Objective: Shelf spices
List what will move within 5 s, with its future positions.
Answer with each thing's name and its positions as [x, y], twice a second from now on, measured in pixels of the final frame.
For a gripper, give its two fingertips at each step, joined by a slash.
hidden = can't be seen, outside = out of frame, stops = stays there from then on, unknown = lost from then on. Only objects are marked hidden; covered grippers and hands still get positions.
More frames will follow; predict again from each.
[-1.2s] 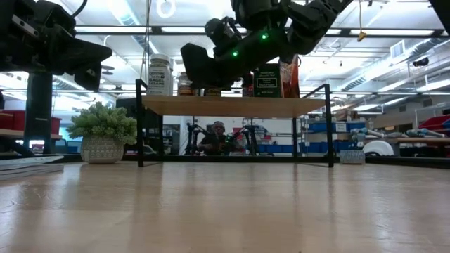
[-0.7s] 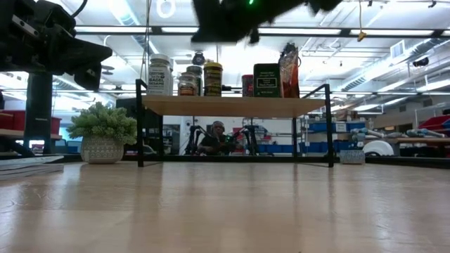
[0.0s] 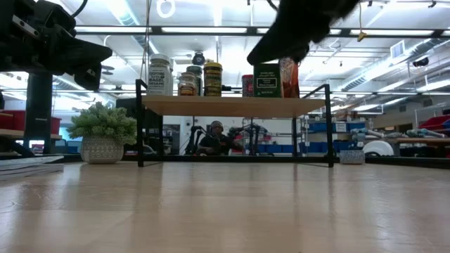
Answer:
robot's right gripper: [249, 61]/[249, 61] [308, 71]/[307, 72] [343, 86]/[343, 86] [357, 75]/[357, 75] [356, 65]/[356, 66] [357, 119]/[357, 119] [363, 137]/[362, 138] stops

